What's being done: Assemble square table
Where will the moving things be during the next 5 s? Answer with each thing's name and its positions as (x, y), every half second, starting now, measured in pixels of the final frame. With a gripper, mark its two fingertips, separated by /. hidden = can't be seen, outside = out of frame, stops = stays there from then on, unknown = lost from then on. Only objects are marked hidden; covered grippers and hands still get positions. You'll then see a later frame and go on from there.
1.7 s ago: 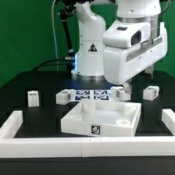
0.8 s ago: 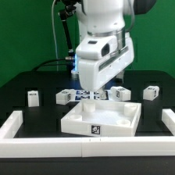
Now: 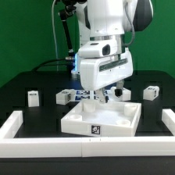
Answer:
white square tabletop: (102, 118) (102, 118) (102, 118) (101, 117) (100, 117) (108, 119) (126, 123) (134, 125) (138, 127) stops
gripper: (104, 103)/(117, 96) (110, 104)/(120, 97) (117, 108)/(124, 102) (120, 105)/(121, 104) (120, 105)/(121, 105) (122, 106)/(122, 105) (134, 108)/(134, 107) (134, 110)/(133, 109) (139, 111)/(139, 110) (141, 113)/(137, 108) (142, 115)/(135, 107)

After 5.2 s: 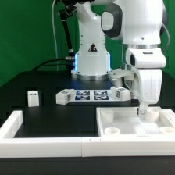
gripper: (142, 115)/(135, 107) (140, 102)/(135, 96) (142, 92)/(140, 86) (137, 89)/(153, 84) (133, 89)/(154, 86) (140, 83)/(165, 83) (142, 82)/(164, 85) (135, 83)/(156, 85) (134, 84)/(156, 86) (136, 81)/(159, 82) (140, 84)/(161, 87)

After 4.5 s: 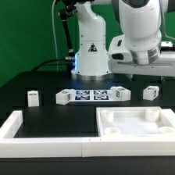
white table leg: (151, 93) (151, 93) (151, 93) (151, 93) (151, 93) (151, 93) (148, 86) (145, 73) (145, 69) (153, 68) (165, 68)
gripper: (136, 81)/(159, 82) (140, 84)/(161, 87) (139, 86)/(159, 88) (140, 92)/(159, 95) (143, 92)/(159, 95) (147, 93)/(155, 94) (144, 89)/(153, 90) (138, 66)/(148, 66) (139, 68)/(150, 68) (149, 61)/(162, 62) (160, 61)/(173, 59)

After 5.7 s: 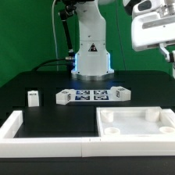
white table leg: (173, 69) (169, 70) (156, 71) (142, 72) (147, 76) (157, 80) (165, 86) (167, 94) (169, 103) (170, 110) (168, 112)
gripper: (173, 60)/outside (171, 60)/outside (133, 66)/(145, 66) (134, 63)/(147, 63) (126, 64)/(140, 64) (158, 73)/(172, 72) (160, 81)/(173, 80) (153, 90)/(168, 91) (162, 97)/outside (165, 103)/outside (158, 104)/outside

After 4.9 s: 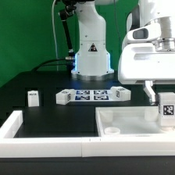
gripper: (162, 103)/outside (156, 104)/outside (149, 102)/outside (149, 101)/outside (154, 100)/outside (157, 107)/outside (165, 107)/outside (164, 107)/outside (167, 108)/(173, 112) (159, 104)/outside (153, 105)/outside

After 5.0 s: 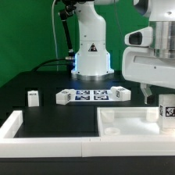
white table leg: (168, 114) (166, 113) (164, 113) (165, 113) (171, 114) (168, 115) stops
gripper: (153, 105)/outside (146, 105)/outside (156, 105)/(170, 106) (157, 107)/(168, 109) (166, 107)/(169, 112) (163, 103)/(170, 114) (161, 101)/outside (159, 112)/outside (157, 113)/outside (165, 111)/outside (168, 112)/outside

